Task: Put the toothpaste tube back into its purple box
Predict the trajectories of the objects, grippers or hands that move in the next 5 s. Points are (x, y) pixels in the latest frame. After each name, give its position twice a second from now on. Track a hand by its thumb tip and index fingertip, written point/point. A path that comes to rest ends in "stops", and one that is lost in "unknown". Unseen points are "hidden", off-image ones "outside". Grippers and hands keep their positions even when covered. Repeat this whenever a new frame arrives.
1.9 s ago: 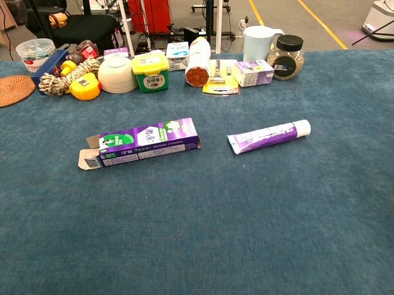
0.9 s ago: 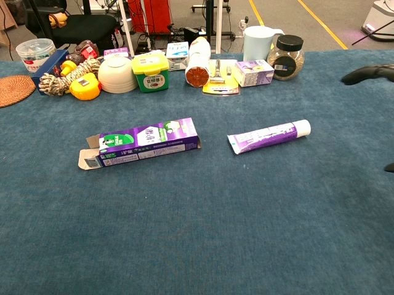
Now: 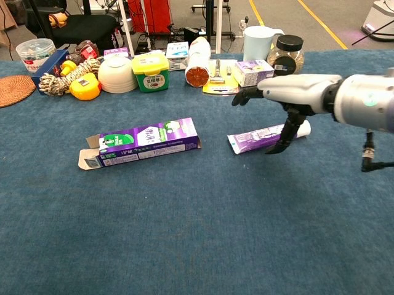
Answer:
purple toothpaste tube with white cap: (270, 136) (270, 137) (275, 142) (289, 146) (305, 147) (305, 147) (326, 145) (348, 141) (348, 141) (348, 141) (343, 145)
right robot hand: (267, 152)/(233, 104) (261, 158)/(230, 119) (272, 172)/(241, 139) (300, 176)/(267, 148) (313, 166)/(283, 145) (294, 163)/(274, 152) (325, 163)/(309, 156) (344, 155)/(330, 149) (346, 116)/(336, 113) (334, 115)/(326, 112) (324, 115)/(316, 113)

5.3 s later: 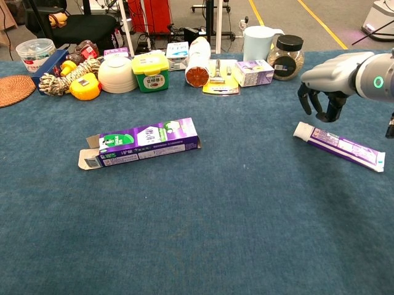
purple toothpaste tube with white cap: (339, 147) (339, 148) (337, 150) (337, 150) (337, 150) (337, 150) (337, 150) (338, 150) (337, 139) (349, 125) (363, 118)
right robot hand: (317, 116)/(309, 113) (317, 132)/(306, 127) (310, 144)/(278, 110) (324, 157)/(292, 117) (334, 163)/(309, 128) (339, 157)/(319, 130) (346, 162)/(329, 136) (346, 160)/(339, 141) (346, 149)/(339, 129) (362, 138)/(354, 115) (379, 134)/(373, 107)

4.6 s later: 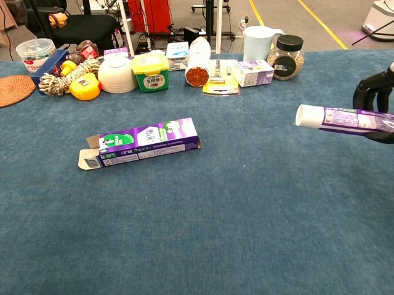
purple toothpaste tube with white cap: (352, 122) (366, 117) (373, 114) (370, 116) (368, 117) (365, 120) (363, 123) (361, 124) stops
purple toothpaste box: (145, 143) (145, 143) (145, 143) (145, 143) (145, 143) (140, 136) (127, 130) (114, 126) (115, 127) (127, 135) (139, 137)
left robot hand: outside outside (9, 143)/(41, 59) (92, 145)/(128, 75) (147, 146)/(182, 86) (159, 135)/(190, 79) (131, 116)/(157, 60) (90, 105)/(115, 49) (75, 128)/(104, 76) (102, 143)/(138, 89) (116, 144)/(162, 93)
right robot hand: (366, 135)/(358, 112) (382, 134)/(376, 106) (387, 130)/(382, 103) (385, 132)/(379, 105) (383, 134)/(377, 107) (380, 138)/(374, 110) (378, 141)/(371, 113) (377, 142)/(370, 114) stops

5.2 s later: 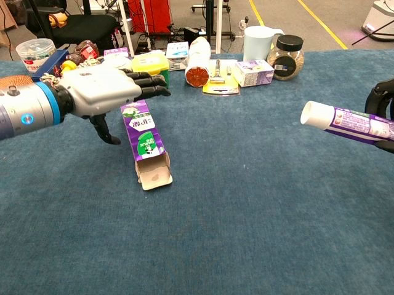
purple toothpaste tube with white cap: (359, 125) (361, 122) (363, 121) (359, 124) (349, 131) (322, 125) (288, 114) (287, 106) (287, 107) (283, 108) (281, 107)
purple toothpaste box: (144, 138) (144, 138) (146, 138) (138, 133) (112, 115) (124, 109) (150, 113) (174, 122) (181, 122) (182, 121) (185, 122)
left robot hand: (119, 143)/(169, 94) (124, 140)/(175, 100) (129, 139)/(170, 110) (120, 133)/(145, 113) (93, 121)/(113, 98) (104, 115)/(123, 91) (130, 120)/(148, 94) (153, 130)/(168, 103) (159, 132)/(175, 103) (162, 132)/(176, 103) (164, 133)/(178, 103)
right robot hand: (375, 144)/(368, 116) (377, 141)/(371, 112) (378, 139)/(372, 111) (374, 141)/(368, 114) (366, 146)/(357, 121) (336, 139)/(324, 113) (300, 126)/(288, 101) (300, 118)/(286, 93) (299, 119)/(286, 94) (296, 120)/(282, 95) (294, 118)/(280, 93)

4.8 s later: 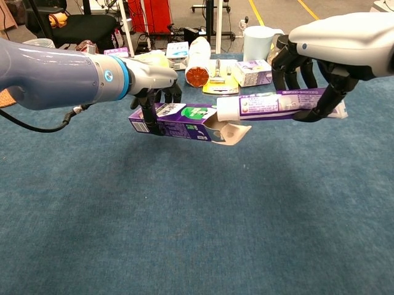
purple toothpaste tube with white cap: (281, 105) (281, 110) (291, 113) (298, 113) (301, 113) (292, 118) (286, 120) (277, 123) (261, 121) (262, 108) hidden
purple toothpaste box: (183, 122) (188, 121) (190, 123) (192, 124) (196, 124) (202, 124) (208, 127) (218, 128) (222, 127) (225, 119) (234, 106)
left robot hand: (163, 133)/(177, 104) (166, 132)/(181, 103) (169, 134)/(184, 104) (172, 135)/(186, 105) (175, 136)/(188, 106) (181, 136)/(194, 106) (188, 140)/(200, 109) (199, 143)/(210, 111) (204, 142)/(216, 109) (211, 138)/(221, 103) (216, 128)/(224, 93)
right robot hand: (294, 117)/(280, 92) (294, 121)/(280, 96) (303, 123)/(289, 99) (309, 123)/(296, 99) (312, 125)/(299, 99) (304, 130)/(291, 104) (297, 133)/(284, 107) (287, 137)/(275, 111) (274, 135)/(260, 111) (273, 120)/(261, 95) (287, 95)/(256, 53)

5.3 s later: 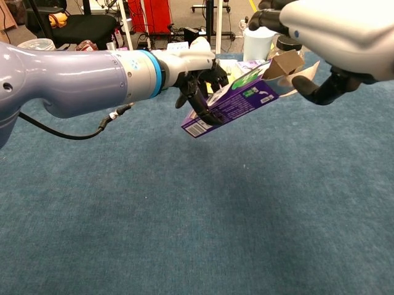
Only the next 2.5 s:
purple toothpaste box: (239, 98) (178, 109) (174, 122) (180, 131) stops
left robot hand: (219, 123)/(225, 87) (162, 123)/(172, 93) (154, 130)/(170, 93) (120, 121)/(142, 64) (66, 109)/(86, 38) outside
right robot hand: (295, 81)/(252, 28) (332, 68)/(293, 14) (361, 89)/(332, 24) (384, 104)/(359, 29) outside outside

